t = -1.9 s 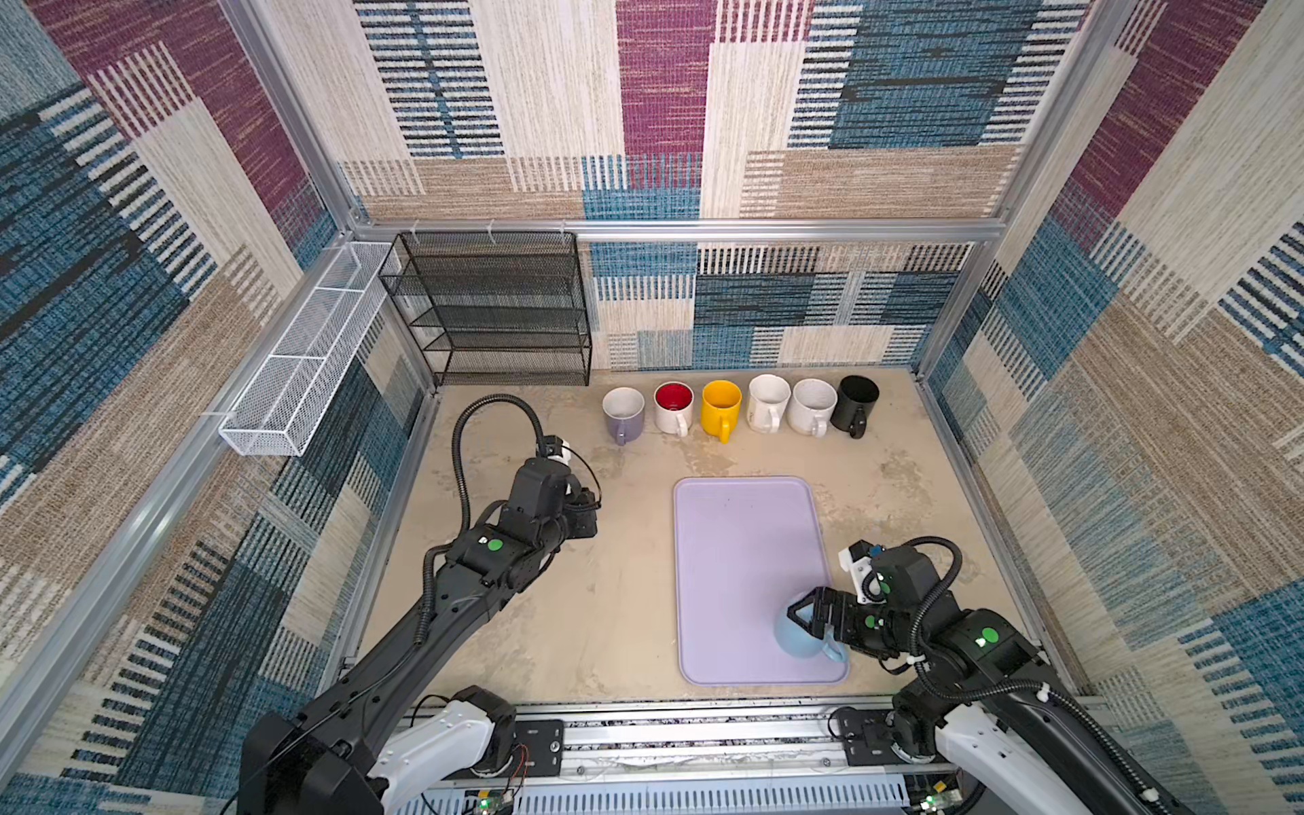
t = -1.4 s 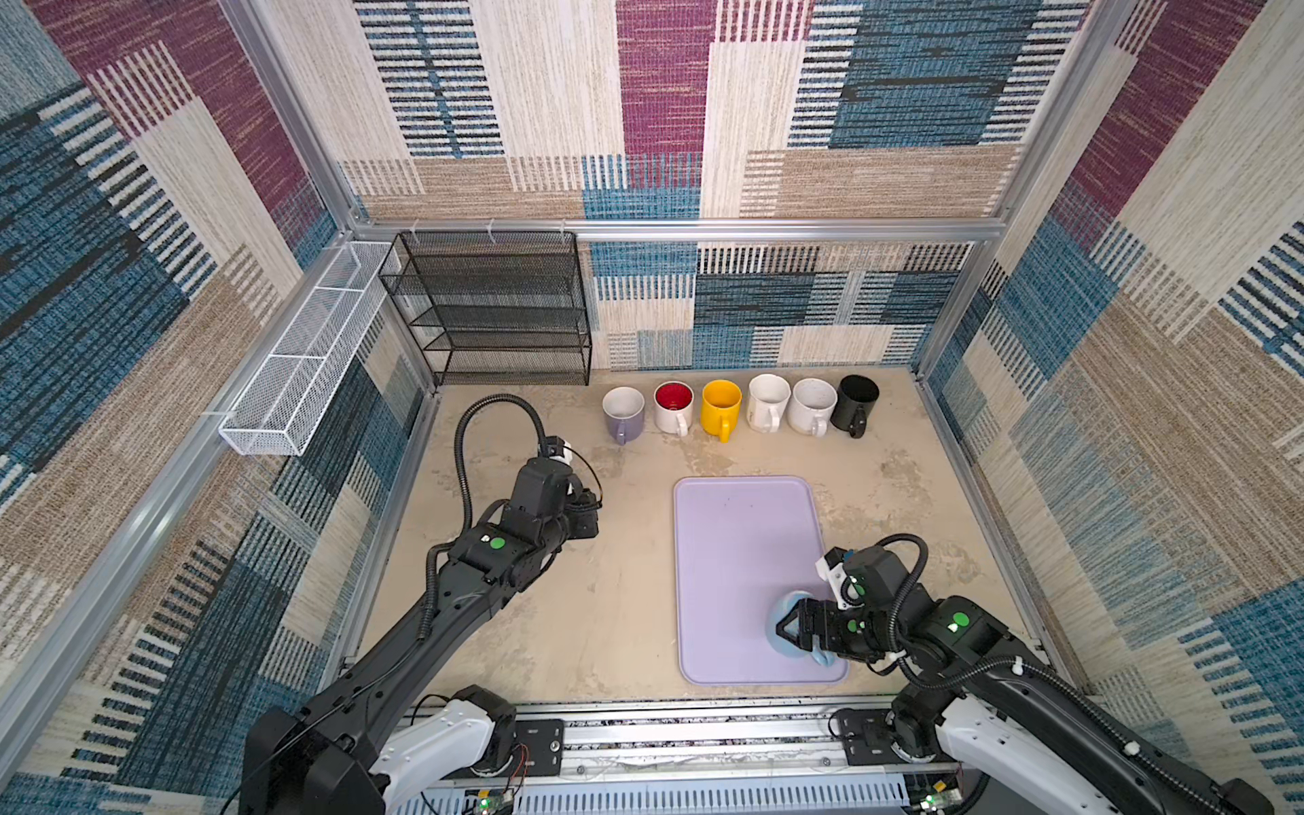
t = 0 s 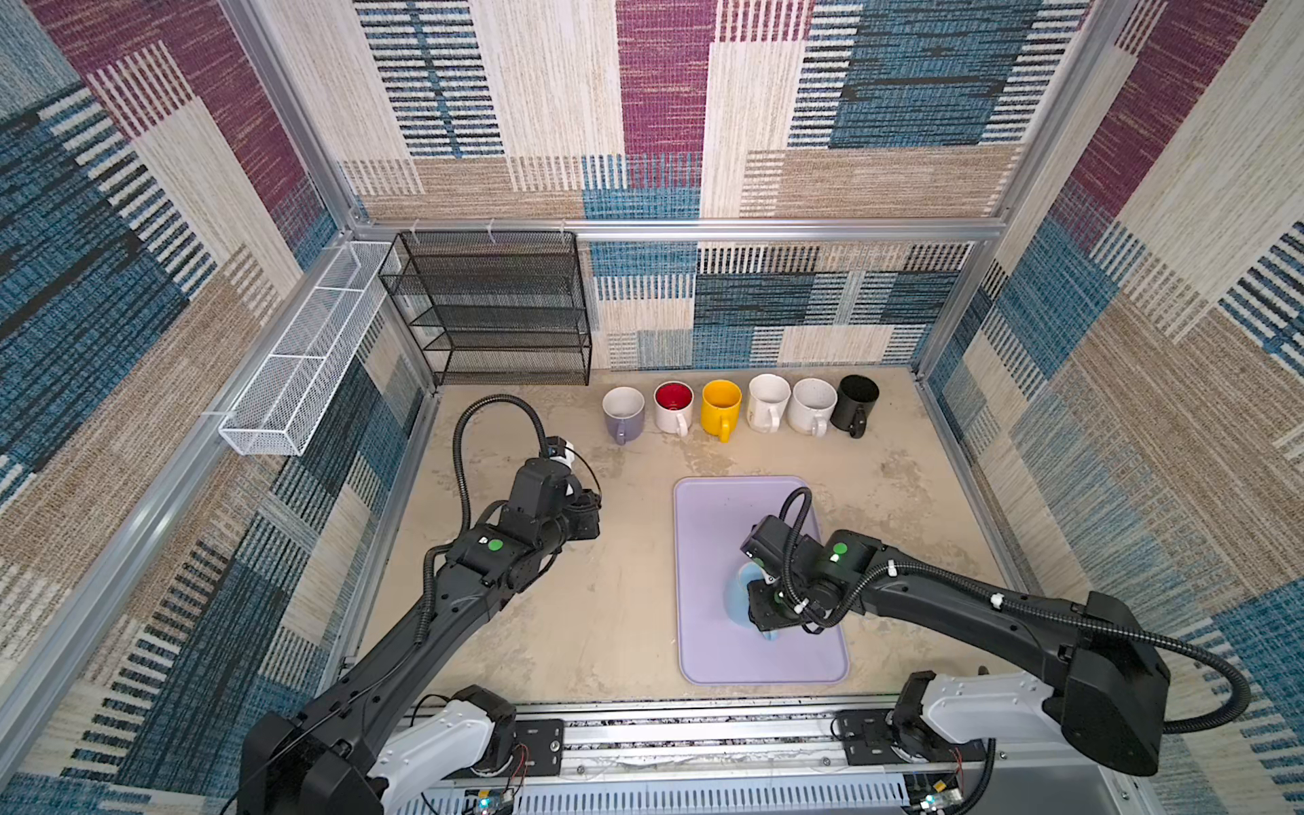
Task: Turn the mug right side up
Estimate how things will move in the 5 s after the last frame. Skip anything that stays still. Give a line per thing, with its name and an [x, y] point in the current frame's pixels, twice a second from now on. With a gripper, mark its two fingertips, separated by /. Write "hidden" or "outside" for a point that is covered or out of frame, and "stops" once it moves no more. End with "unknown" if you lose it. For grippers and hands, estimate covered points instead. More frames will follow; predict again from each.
light blue mug: [752, 595] [749, 591] [747, 587] [746, 583] [736, 564] [721, 518] [723, 478] [713, 461] [701, 458] stops
robot's left gripper: [580, 501]/[599, 500] [579, 501]/[598, 500] [578, 503]/[597, 501] [577, 504]/[597, 502] [581, 508]/[601, 506] [592, 509]/[612, 508] [615, 507]/[633, 507] [650, 502]/[664, 506] [676, 508]/[688, 517] [682, 501]/[693, 509] [683, 491]/[691, 499]
robot's right gripper: [751, 618]/[773, 614] [755, 617]/[774, 613] [756, 608]/[765, 605] [756, 604]/[765, 601] [748, 586]/[756, 584] [732, 545]/[739, 543] [731, 504]/[736, 503] [717, 492]/[721, 489] [709, 494]/[711, 489] stops

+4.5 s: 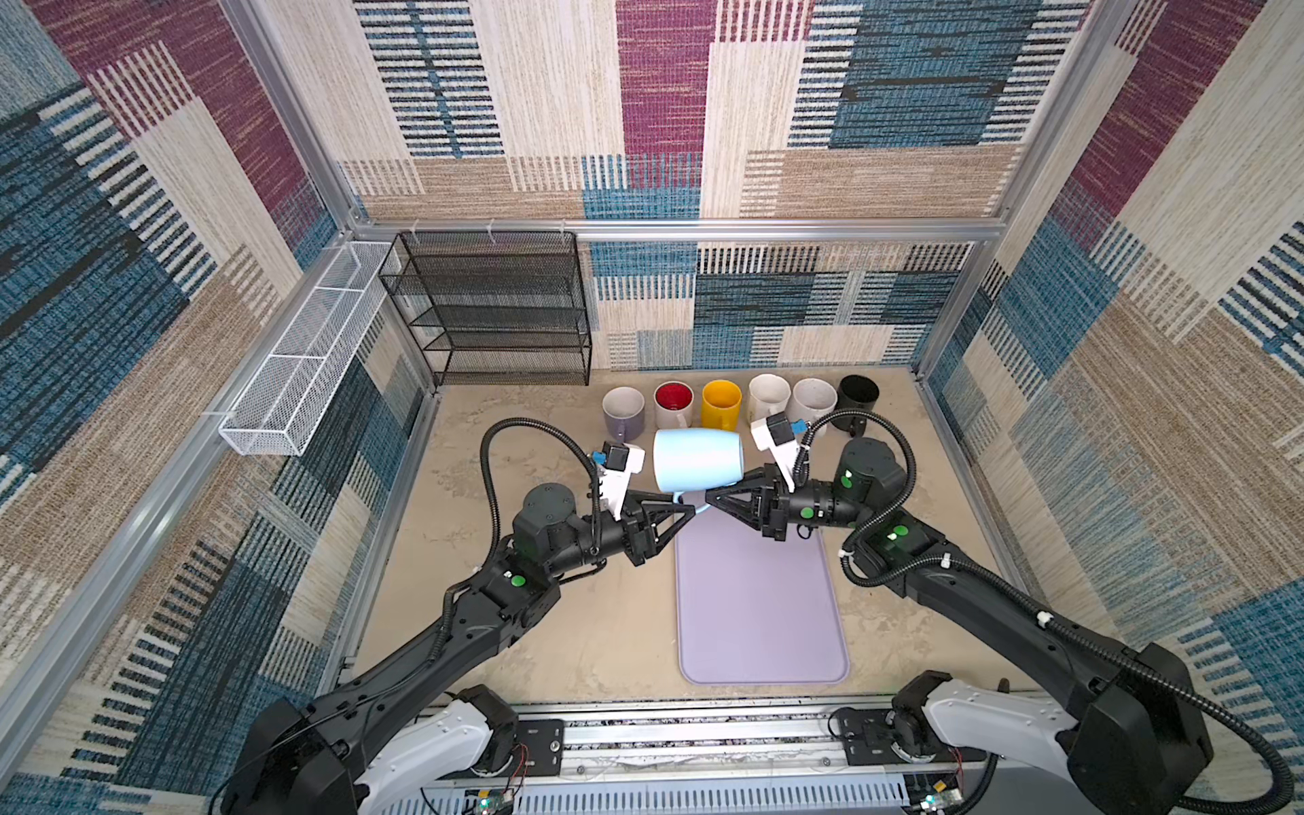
light blue mug: [697, 460] [695, 465] [695, 466] [692, 468] [689, 469] [678, 459] [658, 450] [632, 454] [587, 428] [580, 413] [578, 409]
robot's left gripper: [682, 501]/[693, 509] [683, 491]/[691, 499] [686, 496]/[691, 501] [687, 498]/[690, 502] [685, 502]/[687, 505] [679, 491]/[681, 493] [659, 485]/[663, 486] [628, 487]/[633, 487] [585, 463]/[591, 463] [572, 440]/[577, 440] [568, 427]/[573, 427]
robot's right gripper: [706, 497]/[706, 492] [704, 501]/[704, 495] [701, 504]/[700, 498] [694, 507]/[693, 501] [693, 508]/[691, 503] [696, 515]/[694, 499] [710, 524]/[715, 504] [737, 521]/[749, 504] [752, 531]/[768, 513] [766, 538]/[783, 519] [769, 544]/[788, 525]

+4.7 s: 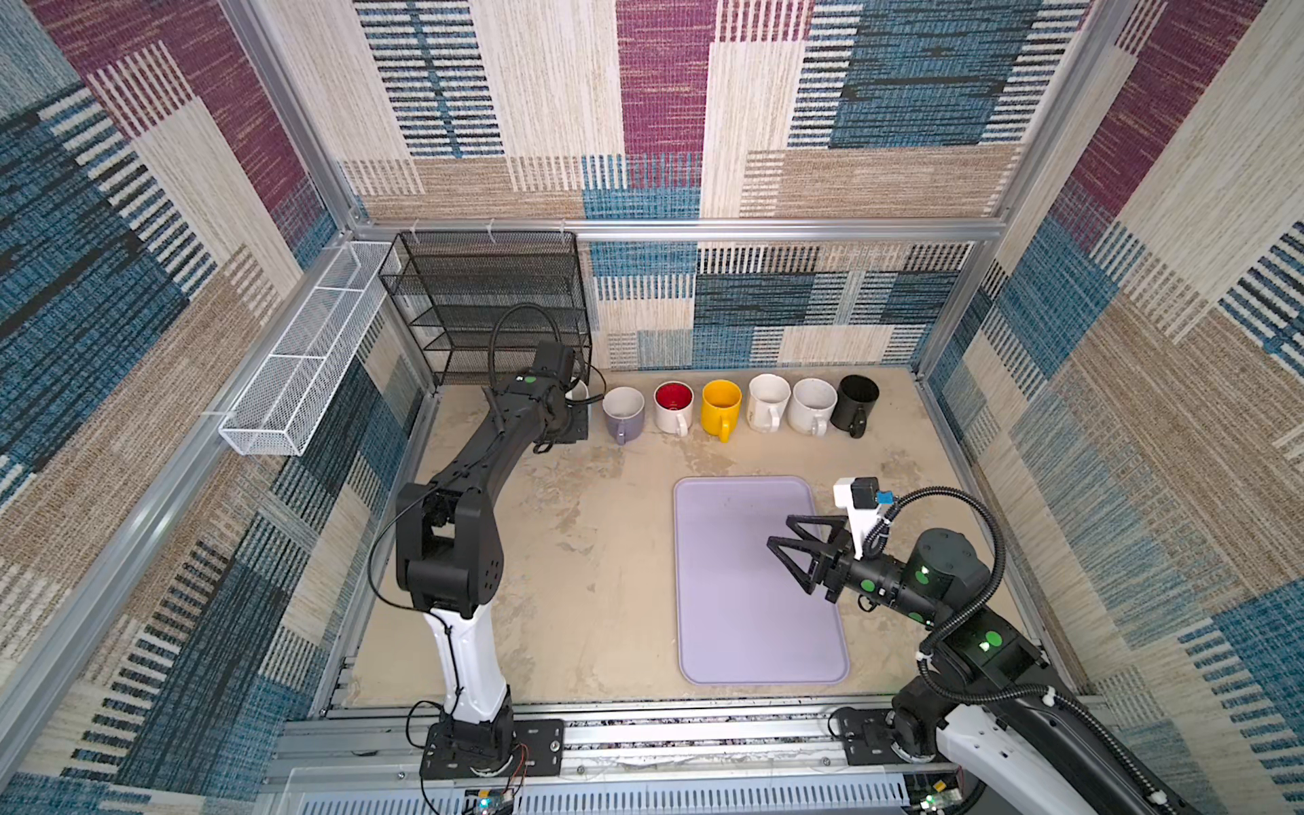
robot's left gripper: [567, 433]/[572, 433] [569, 431]/[574, 431] [573, 438]/[577, 438] [574, 442]/[579, 442] [571, 441]/[583, 441] [564, 436]/[589, 436] [554, 416]/[583, 416] [540, 381]/[574, 382] [528, 364]/[570, 366] [520, 404]/[576, 408] [494, 468]/[550, 467]
robot's right gripper: [769, 541]/[786, 522] [769, 543]/[788, 524] [770, 543]/[789, 525] [770, 543]/[789, 525] [769, 543]/[788, 525] [767, 542]/[789, 525] [764, 537]/[791, 532] [772, 513]/[807, 513] [790, 482]/[826, 483] [839, 449]/[880, 458] [876, 447]/[922, 461]

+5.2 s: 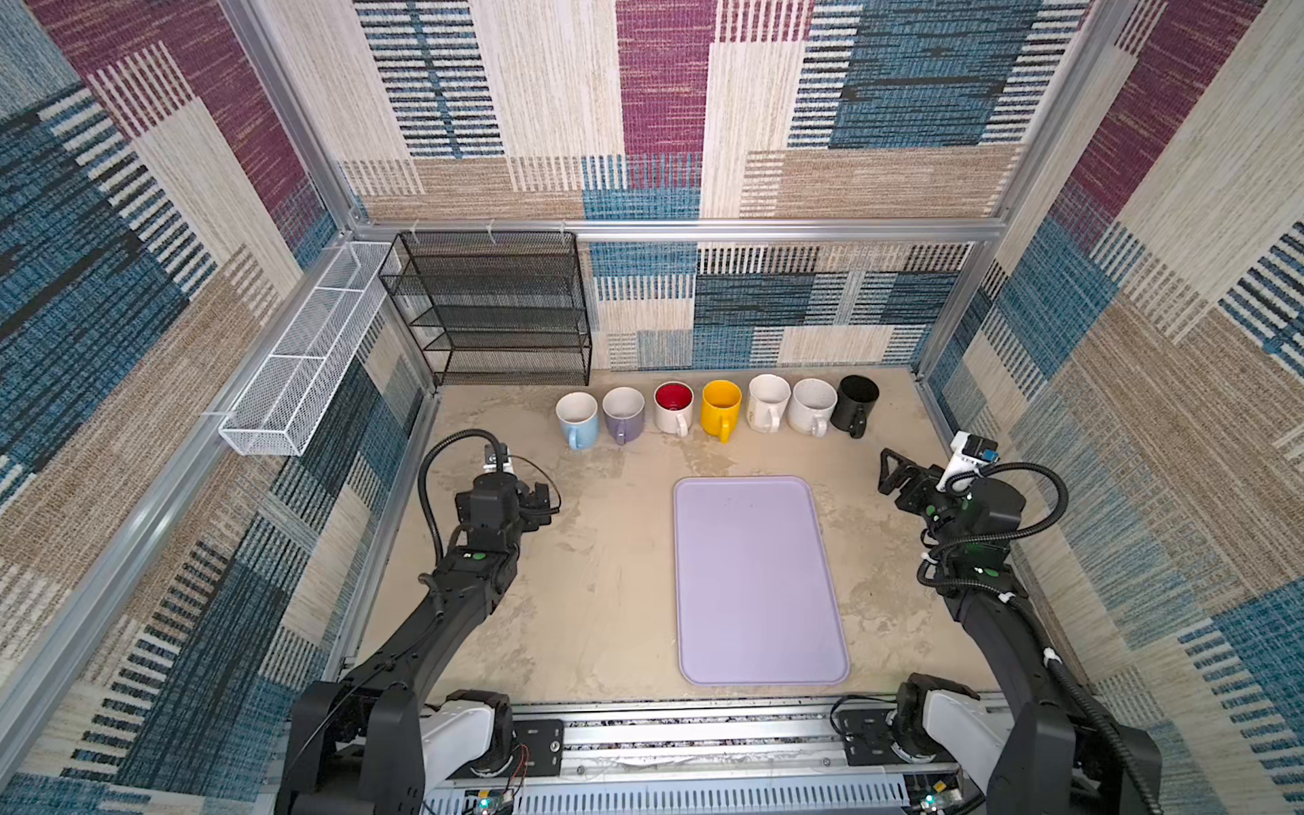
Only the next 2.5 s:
robot's right gripper: [884, 452]/[928, 467] [879, 468]/[923, 483] [839, 477]/[887, 481] [849, 473]/[901, 479] stops

